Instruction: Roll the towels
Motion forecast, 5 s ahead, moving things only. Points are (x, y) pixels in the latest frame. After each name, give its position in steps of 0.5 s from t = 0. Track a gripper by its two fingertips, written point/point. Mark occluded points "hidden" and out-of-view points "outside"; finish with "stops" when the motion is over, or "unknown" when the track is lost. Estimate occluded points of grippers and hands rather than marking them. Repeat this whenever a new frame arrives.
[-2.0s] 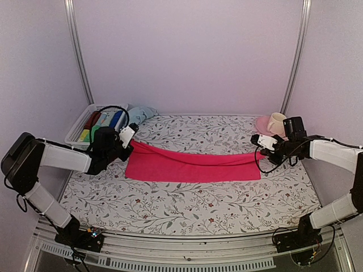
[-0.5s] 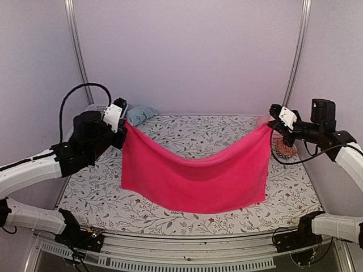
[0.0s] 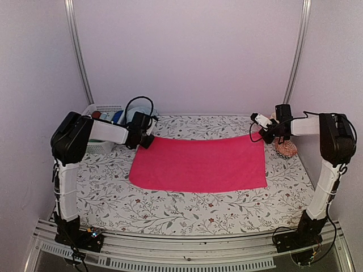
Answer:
pink towel: (200, 164) (200, 160) (199, 162) (197, 169) (197, 170) (198, 172) stops
robot's left gripper: (145, 136)/(145, 136) (142, 133)/(142, 133) (138, 130)/(138, 130) (138, 140)/(138, 140) (137, 150)/(137, 150) (134, 159)/(134, 159) (133, 166)/(133, 166) (136, 173)/(136, 173) (128, 165)/(138, 180) (119, 154)/(133, 163) (127, 159)/(136, 164)
robot's right gripper: (260, 132)/(260, 132) (258, 134)/(258, 134) (262, 136)/(262, 136) (264, 152)/(264, 152) (265, 160)/(265, 160) (267, 164)/(267, 164) (269, 168)/(269, 168) (269, 172)/(269, 170) (269, 175)/(270, 164) (263, 149)/(269, 141) (258, 162)/(264, 157)

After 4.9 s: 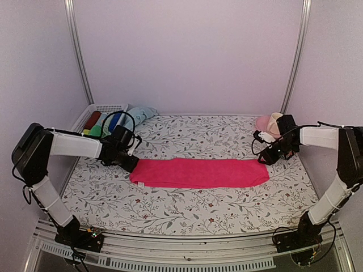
robot's left gripper: (126, 159)/(136, 165) (130, 159)/(136, 162) (124, 157)/(130, 160) (126, 155)/(131, 159) (134, 155)/(139, 159) (132, 158)/(136, 162) (129, 158)/(133, 161) (129, 158)/(134, 162) (130, 158)/(134, 162) (129, 158)/(134, 161) (127, 156)/(131, 159)
robot's right gripper: (258, 161)/(264, 156) (259, 167)/(264, 164) (258, 166)/(264, 163) (259, 165)/(263, 163) (261, 164)/(261, 164) (262, 155)/(262, 155) (260, 155)/(264, 153) (258, 162)/(262, 160) (258, 163)/(260, 163) (260, 160)/(260, 160) (261, 152)/(261, 152)

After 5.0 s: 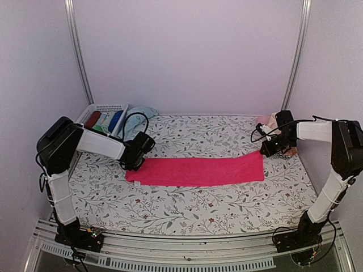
robot's left gripper: (127, 156)/(130, 159) (122, 159)/(125, 160) (121, 145)/(132, 151) (130, 155)/(136, 157) (137, 161)/(138, 161) (135, 163)/(135, 163) (134, 162)/(135, 162) (135, 162)/(136, 162) stops
robot's right gripper: (261, 152)/(261, 152) (262, 154)/(264, 154) (245, 146)/(250, 140) (200, 175)/(201, 166) (197, 179)/(199, 172) (179, 178)/(180, 169) (168, 181)/(169, 174) (167, 182)/(168, 179) stops

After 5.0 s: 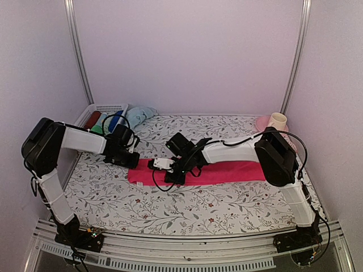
robot's left gripper: (136, 165)/(137, 165) (136, 164)/(137, 164) (136, 164)/(137, 164) (136, 164)/(137, 164) (136, 163)/(136, 163) (134, 162)/(135, 162) (131, 160)/(137, 162) (129, 154)/(137, 155) (138, 174)/(141, 174) (133, 179)/(133, 179) (126, 181)/(126, 181)
robot's right gripper: (165, 183)/(166, 180) (165, 183)/(165, 181) (164, 182)/(165, 180) (165, 181)/(165, 181) (165, 180)/(165, 180) (165, 183)/(165, 183) (165, 187)/(166, 181) (173, 164)/(175, 155) (211, 170)/(213, 166) stops

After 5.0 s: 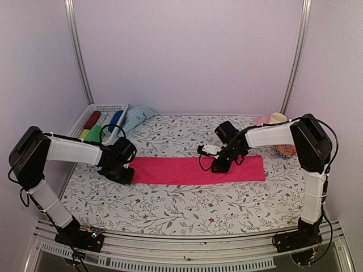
robot's left gripper: (126, 180)/(126, 180) (124, 166)/(128, 166) (127, 176)/(132, 177) (127, 178)/(132, 178) (130, 179)/(132, 178) (130, 177)/(130, 177) (128, 175)/(129, 175) (128, 176)/(130, 176) (128, 178)/(130, 178) (129, 178)/(129, 178) (127, 174)/(127, 174)

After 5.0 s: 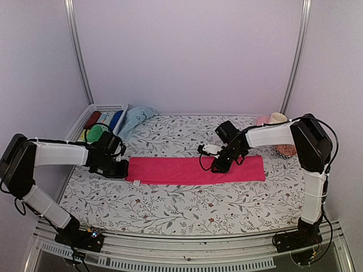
robot's left gripper: (127, 175)/(127, 175) (125, 177)/(128, 177) (122, 158)/(132, 159) (125, 161)/(132, 161) (129, 160)/(133, 160) (130, 158)/(133, 158) (129, 158)/(133, 158) (130, 160)/(133, 160) (128, 160)/(133, 159) (133, 160)/(133, 160) (131, 158)/(131, 158)
robot's right gripper: (213, 171)/(216, 166) (213, 171)/(216, 166) (213, 175)/(216, 167) (197, 183)/(198, 174) (166, 179)/(168, 170) (158, 185)/(161, 177) (157, 185)/(160, 177) stops

